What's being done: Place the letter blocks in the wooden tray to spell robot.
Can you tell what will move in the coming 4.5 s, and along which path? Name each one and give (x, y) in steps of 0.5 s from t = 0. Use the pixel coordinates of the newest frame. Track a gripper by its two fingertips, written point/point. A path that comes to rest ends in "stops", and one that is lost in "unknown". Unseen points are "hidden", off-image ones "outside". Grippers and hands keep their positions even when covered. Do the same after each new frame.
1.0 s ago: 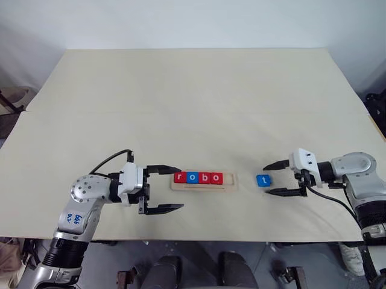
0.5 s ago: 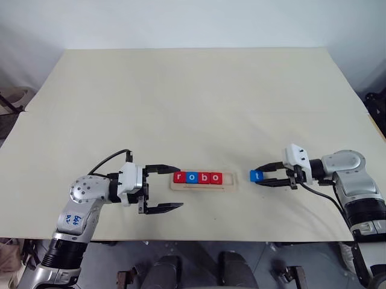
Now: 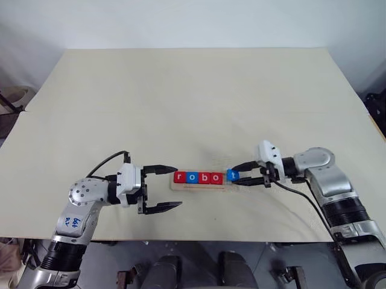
left gripper: (178, 169)/(182, 202) (177, 169)/(181, 202) (175, 169)/(181, 201) (175, 169)/(180, 201) (174, 169)/(179, 200) (174, 168)/(179, 199) (174, 167)/(179, 199) (164, 165)/(171, 196) (149, 162)/(157, 191) (136, 159)/(145, 187)
right gripper: (232, 169)/(231, 182) (229, 168)/(228, 183) (236, 159)/(237, 178) (238, 173)/(238, 176) (231, 173)/(231, 176) (234, 173)/(234, 176) (229, 176)/(230, 179) (238, 175)/(238, 185) (255, 171)/(255, 193) (269, 169)/(268, 200)

